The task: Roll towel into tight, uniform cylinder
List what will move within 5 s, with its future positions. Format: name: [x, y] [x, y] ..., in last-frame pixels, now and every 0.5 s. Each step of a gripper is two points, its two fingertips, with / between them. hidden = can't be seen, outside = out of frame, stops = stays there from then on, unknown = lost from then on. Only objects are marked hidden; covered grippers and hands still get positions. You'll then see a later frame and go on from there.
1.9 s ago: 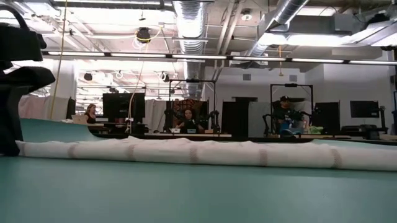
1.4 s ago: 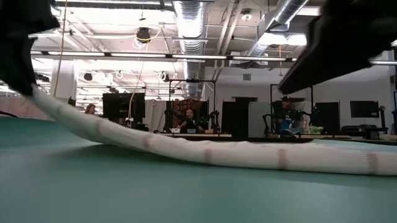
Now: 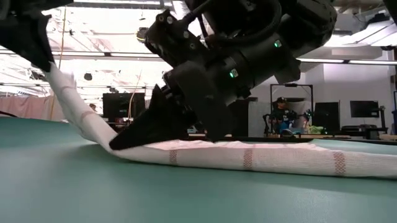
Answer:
white towel with red checks: [208, 149] [208, 149] [209, 149] [213, 149] [210, 147] [211, 143] [202, 130] [207, 130] [208, 131] [195, 123] [200, 126]
left gripper: [48, 71]/[54, 63] [51, 72]/[57, 64] [60, 69]/[65, 61] [85, 64]/[91, 56] [101, 50]/[107, 42] [115, 27]/[121, 17] [142, 1]/[150, 0] [176, 5]/[185, 0] [177, 16]/[186, 6] [186, 4]/[196, 2] [196, 11]/[205, 4]
right gripper: [114, 149]/[110, 144] [113, 142]/[109, 136] [114, 141]/[110, 135] [111, 154]/[108, 149] [132, 126]/[129, 122] [215, 148]/[211, 145] [214, 152]/[209, 149] [191, 143]/[187, 138] [264, 138]/[258, 132] [251, 142]/[243, 138] [238, 115]/[232, 110]

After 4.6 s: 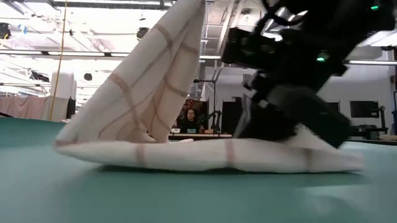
white towel with red checks: [192, 121] [202, 127] [208, 130] [211, 118] [216, 139] [217, 146] [217, 146] [217, 139] [217, 137] stops
left gripper: [189, 0]/[198, 0] [197, 14]/[207, 5] [226, 35]/[239, 24] outside [239, 87]/[249, 76] [237, 96]/[241, 77] [218, 95]/[225, 84] [213, 83]/[222, 79] [211, 77]/[220, 71] [212, 75]/[221, 69] [210, 73]/[220, 67]
right gripper: [243, 144]/[234, 139] [237, 108]/[232, 103] [319, 152]/[308, 149] [310, 141]/[297, 133] [324, 135]/[316, 130] [321, 97]/[303, 91] [287, 85]/[264, 82] [274, 45]/[250, 51] [237, 58]/[229, 56] [222, 58]/[218, 54] [224, 62]/[219, 56]

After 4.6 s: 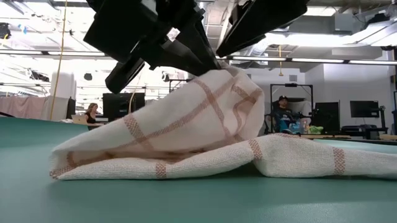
white towel with red checks: [217, 136] [216, 135] [215, 134] [214, 133] [216, 133] [227, 135] [262, 147] [270, 151] [270, 151] [268, 152] [263, 155]
left gripper: [212, 75]/[221, 69] [210, 73]/[219, 67] [208, 70]/[218, 64] [203, 70]/[213, 65] [188, 81]/[197, 75] [177, 102]/[185, 96] [182, 115]/[187, 112] [181, 119]/[186, 116] [182, 122]/[187, 119] stops
right gripper: [221, 57]/[216, 53] [225, 63]/[219, 57] [228, 69]/[222, 62] [233, 74]/[226, 65] [242, 77]/[236, 66] [268, 78]/[261, 66] [325, 82]/[316, 68] [351, 95]/[343, 78] [368, 92]/[344, 81] [378, 101]/[348, 91] [377, 127]/[357, 110]

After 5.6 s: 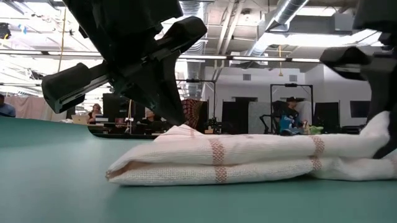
white towel with red checks: [257, 158] [267, 155] [272, 153] [272, 154] [260, 150] [238, 141] [233, 144] [233, 150] [210, 146] [189, 140] [185, 132]
left gripper: [180, 125]/[185, 121] [196, 102]/[202, 97] [206, 63]/[213, 53] [174, 91]/[182, 83] [151, 136]/[160, 132] [114, 143]/[126, 139] [115, 138]/[126, 134] [141, 128]/[149, 125] [146, 121]/[152, 116] [135, 136]/[141, 129] [138, 137]/[146, 130]
right gripper: [375, 158]/[367, 133] [359, 143]/[357, 120] [332, 129]/[335, 108] [328, 127]/[325, 106] [316, 125]/[314, 107] [306, 122]/[308, 107] [319, 137]/[320, 121] [318, 151]/[318, 135] [274, 139]/[273, 126] [240, 122]/[239, 111] [228, 100]/[225, 91]

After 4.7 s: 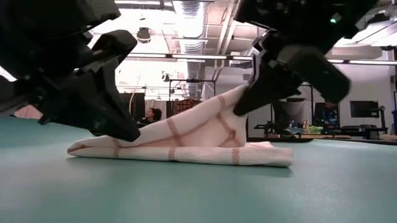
white towel with red checks: [189, 138] [183, 129] [183, 126] [193, 127] [201, 131] [204, 137] [204, 142] [203, 145] [204, 144] [201, 145] [194, 149]
left gripper: [132, 141]/[140, 134] [143, 135]/[150, 128] [148, 139]/[154, 133] [133, 145]/[140, 139] [121, 147]/[128, 142] [115, 147]/[122, 143] [115, 148]/[122, 144] [115, 149]/[122, 145] [115, 149]/[122, 145] [115, 149]/[122, 145] [114, 145]/[121, 140]
right gripper: [238, 115]/[236, 106] [221, 89]/[218, 82] [232, 87]/[230, 78] [253, 101]/[250, 92] [270, 113]/[267, 103] [285, 123]/[279, 112] [305, 135]/[290, 121] [318, 133]/[297, 120] [298, 133]/[287, 121] [287, 145]/[280, 135] [288, 163]/[278, 156]

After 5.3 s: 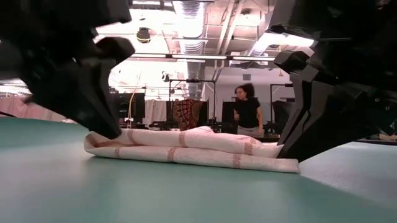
left gripper: [113, 139]/[121, 133] [110, 119]/[116, 114] [105, 134]/[112, 129] [96, 144]/[105, 139] [90, 148]/[101, 144] [84, 153]/[97, 148] [84, 153]/[99, 147] [86, 153]/[102, 147] [85, 146]/[98, 140] [79, 143]/[92, 134] [73, 157]/[94, 142]
right gripper: [288, 163]/[278, 156] [288, 163]/[278, 156] [288, 163]/[278, 156] [285, 155]/[275, 146] [281, 142]/[271, 129] [277, 129]/[267, 112] [277, 164]/[263, 135] [279, 172]/[271, 140] [280, 168]/[278, 147] [280, 167]/[279, 152] [280, 167]/[279, 152]

